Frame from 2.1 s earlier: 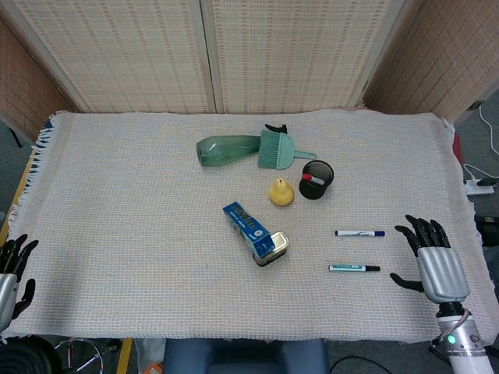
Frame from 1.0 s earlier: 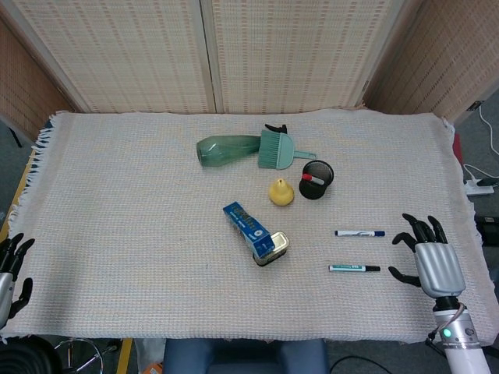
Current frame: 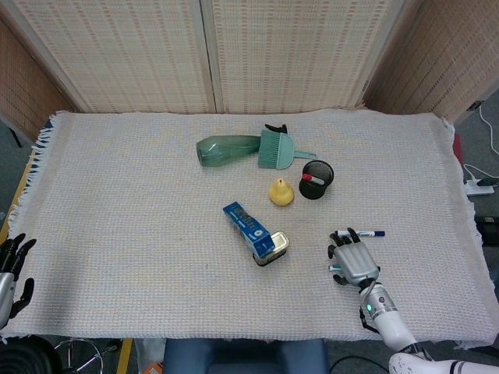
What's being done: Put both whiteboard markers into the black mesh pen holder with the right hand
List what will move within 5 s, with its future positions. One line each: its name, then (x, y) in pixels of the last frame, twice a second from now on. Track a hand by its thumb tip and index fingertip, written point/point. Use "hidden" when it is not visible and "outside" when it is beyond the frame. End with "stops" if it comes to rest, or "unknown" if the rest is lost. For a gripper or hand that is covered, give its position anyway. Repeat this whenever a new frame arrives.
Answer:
green and white marker with black cap: (354, 268) (354, 268) (354, 268) (345, 248) (339, 203) (337, 163) (326, 165) (322, 174) stops
left robot hand: (30, 279)/(36, 239) (28, 278)/(34, 239) (28, 278)/(33, 239) (28, 278)/(33, 240) (26, 278)/(31, 239) (22, 275)/(26, 237) (19, 273)/(22, 236) (16, 273)/(19, 236) (16, 274)/(18, 236) (20, 275)/(23, 237) (22, 277)/(26, 238)
right robot hand: (334, 276)/(331, 257) (334, 272)/(331, 259) (332, 270)/(332, 263) (327, 249)/(330, 240) (329, 197)/(335, 188) (330, 156)/(336, 147) (320, 161)/(325, 152) (318, 174)/(324, 164) (320, 168)/(325, 147) (333, 196)/(332, 169) (367, 241)/(358, 219)

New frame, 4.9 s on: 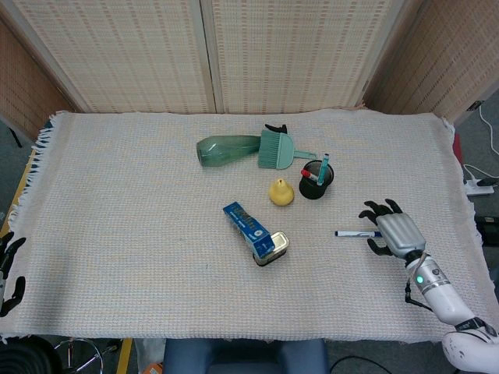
white marker with blue cap: (359, 234) (359, 234) (359, 234) (359, 234) (358, 229) (344, 198) (328, 159) (319, 158) (311, 168) stops
left robot hand: (22, 277)/(26, 238) (21, 276)/(24, 238) (18, 276)/(20, 238) (18, 276)/(20, 238) (18, 276)/(21, 238) (18, 276)/(22, 238) (18, 276)/(21, 238) (13, 275)/(16, 237) (12, 274)/(14, 237) (13, 275)/(16, 238) (18, 276)/(21, 238)
right robot hand: (369, 240)/(359, 217) (359, 242)/(352, 226) (345, 237)/(340, 226) (345, 238)/(341, 229) (343, 232)/(341, 224) (334, 199)/(332, 189) (325, 155)/(323, 145) (315, 153)/(312, 144) (306, 166)/(305, 155) (308, 166)/(305, 150) (312, 172)/(306, 145)

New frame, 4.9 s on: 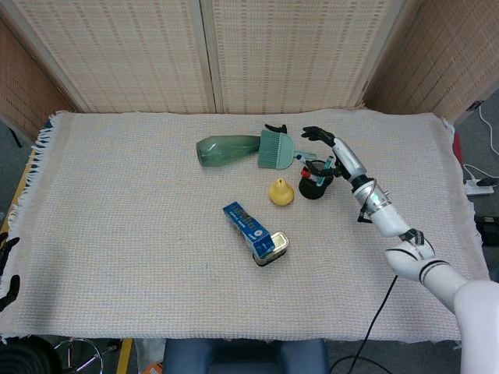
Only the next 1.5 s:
left robot hand: (16, 275)/(19, 238) (26, 278)/(31, 241) (31, 281)/(38, 243) (34, 283)/(42, 246)
right robot hand: (307, 162)/(302, 135) (331, 213)/(323, 186) (397, 253)/(396, 223) (410, 261)/(414, 224)

